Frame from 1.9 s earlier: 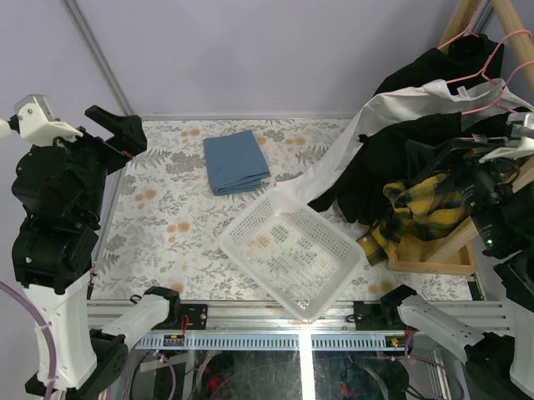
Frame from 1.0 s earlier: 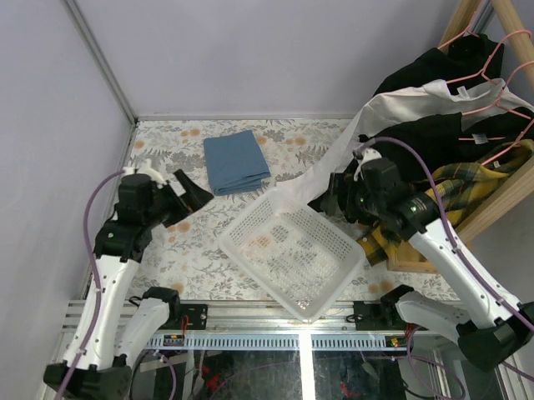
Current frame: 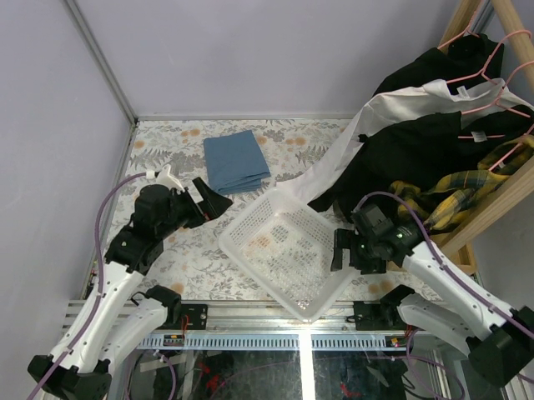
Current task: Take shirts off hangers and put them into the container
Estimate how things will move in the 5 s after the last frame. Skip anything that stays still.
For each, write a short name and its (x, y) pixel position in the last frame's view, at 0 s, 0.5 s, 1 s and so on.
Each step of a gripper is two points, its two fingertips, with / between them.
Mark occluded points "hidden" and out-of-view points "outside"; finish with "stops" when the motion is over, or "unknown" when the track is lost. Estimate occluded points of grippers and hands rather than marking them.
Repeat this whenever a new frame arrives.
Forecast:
white plastic basket: (291, 253) (280, 252) (270, 251) (259, 250) (248, 249) (237, 248) (226, 247) (217, 243) (215, 225) (213, 206) (213, 205)
folded blue cloth: (235, 162) (233, 160) (231, 158) (229, 155) (227, 153) (226, 150) (224, 148) (222, 146) stops
left gripper: (196, 178)/(232, 202) (196, 179)/(232, 203) (197, 180)/(231, 204) (197, 180)/(231, 205) (198, 181)/(231, 205) (198, 181)/(230, 206) (198, 182)/(230, 207) (198, 179)/(229, 204) (196, 156)/(224, 181) (194, 133)/(220, 158) (204, 119)/(243, 139)
right gripper: (333, 270)/(359, 272) (321, 248)/(344, 255) (308, 227)/(329, 237) (296, 205)/(315, 220) (284, 183)/(300, 203) (271, 162)/(285, 186) (259, 140)/(270, 169) (252, 128)/(262, 160) (279, 172)/(292, 197) (305, 217)/(322, 235) (309, 250)/(328, 264)

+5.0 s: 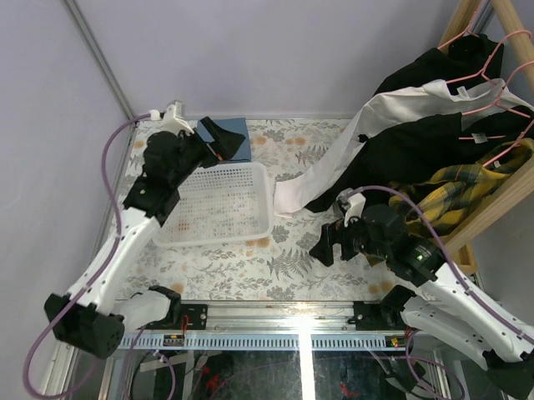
yellow plaid shirt: (449, 198) (449, 198) (449, 198) (451, 194) (450, 192) (450, 184) (450, 176) (447, 172) (433, 170) (412, 172) (374, 184)
pink wire hanger: (501, 163) (501, 163) (501, 163) (497, 159) (493, 153) (486, 147) (484, 137) (482, 134) (476, 131) (430, 136) (377, 145)
left gripper: (204, 118)/(245, 138) (307, 136)/(342, 167) (391, 171)/(407, 202) (421, 178)/(428, 204) (420, 185)/(424, 196) (414, 180)/(416, 183) (413, 167)/(415, 171) (409, 159)/(411, 163) (403, 146)/(405, 150) (359, 150)/(359, 153) (311, 165)/(312, 169)
right gripper: (310, 252)/(328, 266) (308, 280)/(326, 287) (307, 283)/(326, 288) (307, 283)/(325, 288) (307, 283)/(325, 288) (307, 283)/(325, 288) (308, 282)/(325, 287) (308, 281)/(325, 286) (308, 278)/(325, 284) (306, 273)/(325, 283) (313, 261)/(342, 279)

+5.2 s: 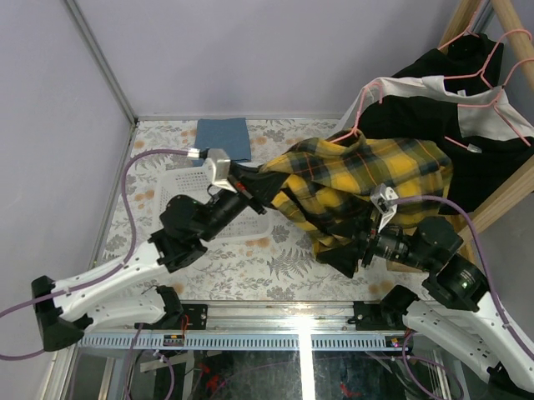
white plastic basket: (213, 205) (213, 205) (213, 205) (213, 205) (213, 205) (213, 205) (213, 205) (212, 201) (209, 191) (203, 178) (203, 177)
yellow plaid shirt: (355, 190) (337, 212) (338, 228) (338, 236) (335, 239) (333, 242) (342, 242) (333, 246) (313, 254) (301, 262) (299, 264)
pink wire hanger: (352, 150) (331, 183) (334, 199) (336, 213) (331, 218) (327, 224) (347, 232) (365, 239) (339, 233) (299, 226) (285, 228)
left gripper: (289, 173)/(289, 177) (274, 201)/(274, 204) (286, 216)/(286, 219) (284, 227)/(285, 232) (270, 222)/(282, 232) (257, 217)/(278, 232) (246, 208)/(271, 231) (247, 212)/(270, 240) (222, 200)/(250, 221) (174, 177)/(215, 187) (223, 192)/(235, 203)
right gripper: (317, 255)/(350, 277) (318, 201)/(342, 224) (301, 203)/(318, 216) (304, 207)/(323, 220) (306, 220)/(318, 229) (308, 233)/(313, 238) (333, 258)/(335, 261) (354, 277)/(356, 281) (331, 263)/(333, 266) (292, 237)/(295, 239) (277, 241)/(280, 243)

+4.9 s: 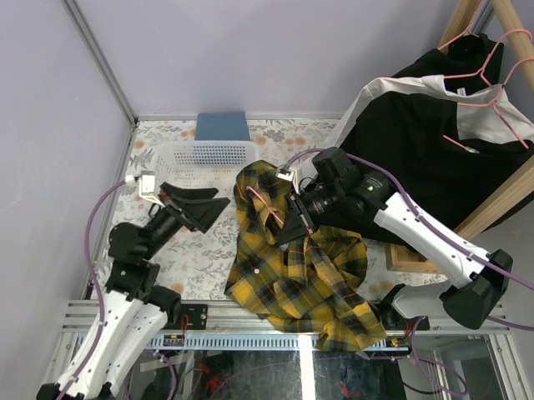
yellow plaid shirt: (299, 264) (298, 266) (298, 267) (299, 269) (286, 246) (276, 232) (278, 242) (279, 249) (276, 252) (277, 254) (275, 258)
pink wire hanger: (285, 228) (281, 229) (281, 231) (278, 227) (249, 199) (239, 186) (251, 196) (244, 220) (231, 225) (239, 228) (233, 232)
left gripper: (217, 190)/(229, 200) (262, 210)/(272, 228) (264, 205)/(273, 214) (274, 208)/(276, 211) (242, 174)/(244, 177) (229, 160)/(231, 164) (245, 173)/(247, 176) (244, 201)/(245, 203) (232, 207)/(233, 210) (238, 210)/(239, 213) (232, 217)/(233, 219)
right gripper: (278, 241)/(280, 243) (271, 242)/(274, 244) (271, 246)/(274, 248) (273, 242)/(275, 245) (288, 195)/(290, 198) (300, 173)/(302, 176) (300, 186)/(303, 189) (311, 184)/(314, 188) (306, 197)/(315, 213) (292, 209)/(307, 212) (305, 198)/(311, 212)

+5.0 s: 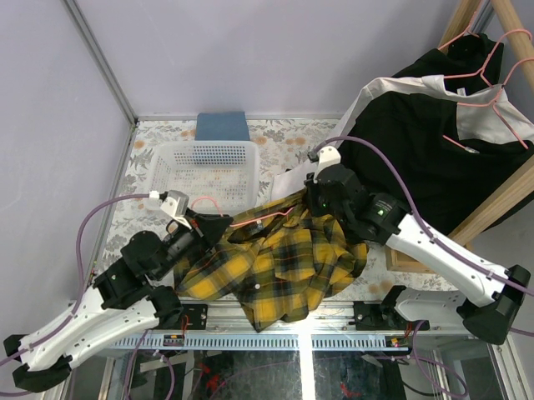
yellow plaid shirt: (275, 258) (274, 259) (273, 258) (273, 257) (273, 257) (273, 258) (273, 264) (273, 268) (273, 265) (274, 254) (275, 245)
pink wire hanger: (234, 232) (231, 234) (231, 232) (231, 229) (232, 226) (237, 227) (251, 237) (265, 247) (281, 238) (299, 217) (321, 202)
left gripper: (232, 217)/(233, 219) (228, 219)/(229, 221) (227, 217)/(227, 220) (220, 214)/(221, 217) (219, 212)/(220, 215) (223, 213)/(224, 216) (243, 220)/(244, 222) (260, 226)/(262, 231) (245, 212)/(259, 231) (239, 203)/(259, 224) (238, 200)/(258, 215)
right gripper: (305, 198)/(311, 212) (301, 198)/(309, 213) (298, 198)/(310, 217) (298, 197)/(310, 220) (310, 195)/(314, 216) (317, 199)/(318, 218) (300, 222)/(320, 236) (286, 252)/(307, 254) (297, 243)/(304, 245) (312, 223)/(314, 225) (332, 208)/(333, 211)

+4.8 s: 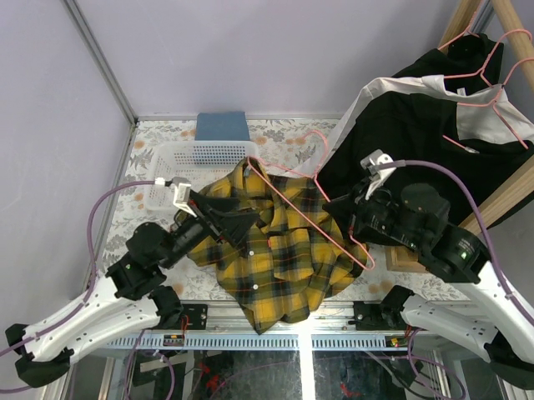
pink wire hanger: (311, 199) (337, 206) (335, 177) (330, 168) (329, 167) (333, 165) (281, 176) (268, 169) (317, 185) (362, 172) (408, 156)
left gripper: (239, 200)/(259, 216) (236, 199)/(256, 213) (257, 205)/(279, 222) (283, 218)/(308, 240) (305, 221)/(330, 243) (312, 222)/(316, 224) (255, 207)/(258, 209) (216, 195)/(217, 198) (260, 207)/(261, 210) (296, 188)/(297, 191) (329, 163)/(330, 167)
right gripper: (323, 206)/(325, 208) (345, 212)/(347, 216) (336, 184)/(338, 186) (326, 175)/(329, 178) (321, 178)/(325, 180) (320, 175)/(328, 183) (308, 193)/(327, 217) (337, 215)/(327, 251) (319, 255)/(330, 296) (310, 274)/(326, 310) (306, 278)/(314, 307)

